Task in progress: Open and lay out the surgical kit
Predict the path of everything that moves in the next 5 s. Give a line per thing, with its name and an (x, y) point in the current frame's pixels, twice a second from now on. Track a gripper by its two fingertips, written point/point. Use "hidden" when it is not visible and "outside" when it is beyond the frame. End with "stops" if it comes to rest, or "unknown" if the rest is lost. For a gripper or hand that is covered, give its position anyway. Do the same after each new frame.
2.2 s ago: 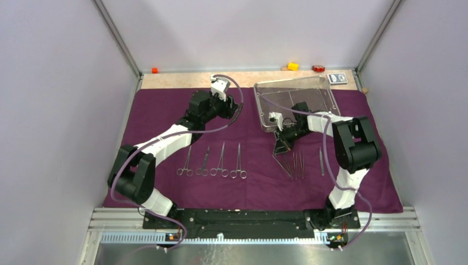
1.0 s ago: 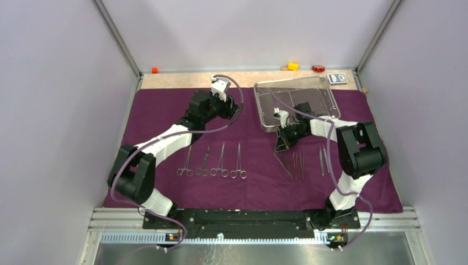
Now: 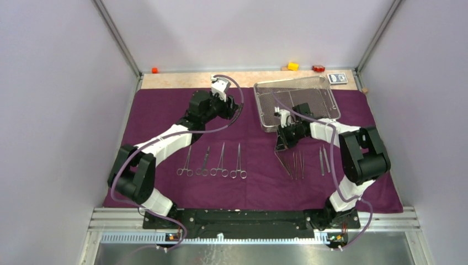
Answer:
robot's left gripper: (230, 101)/(239, 105) (229, 100)/(240, 106) (245, 108)/(255, 124) (278, 147)/(273, 158) (278, 157)/(273, 162) (279, 159)/(276, 162) (279, 160)/(278, 162) (279, 162)/(278, 163) (278, 162)/(278, 162) (276, 163)/(276, 163) (274, 163)/(274, 163)
robot's right gripper: (276, 150)/(276, 150) (276, 143)/(278, 142) (288, 139)/(289, 138) (311, 133)/(312, 133) (318, 135)/(319, 135) (317, 136)/(317, 136) stops

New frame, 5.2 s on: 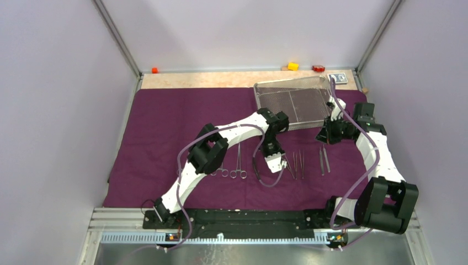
robot's left gripper: (273, 163)/(273, 163) (274, 163)/(272, 163) (275, 162)/(272, 163) (276, 162)/(272, 163) (275, 162)/(271, 164) (276, 160)/(272, 162) (265, 156)/(262, 159) (243, 152)/(241, 156) stops
robot's right gripper: (316, 138)/(316, 138) (316, 138)/(316, 138) (316, 138)/(316, 138) (315, 139)/(315, 139) (315, 139)/(315, 139) (315, 139)/(315, 139) (294, 146)/(294, 146) (282, 156)/(282, 156) stops

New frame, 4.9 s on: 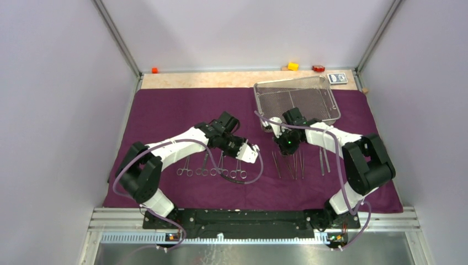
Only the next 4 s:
robot's left gripper: (244, 153)/(242, 156) (244, 153)/(242, 156) (244, 153)/(242, 156) (242, 151)/(241, 155) (231, 124)/(232, 129) (180, 94)/(198, 103) (166, 91)/(186, 96) (167, 92)/(187, 99) (167, 93)/(188, 100)
robot's right gripper: (283, 154)/(283, 154) (283, 154)/(283, 154) (284, 153)/(284, 153) (284, 151)/(284, 151) (295, 122)/(298, 120) (305, 97)/(327, 91) (311, 90)/(335, 85) stops

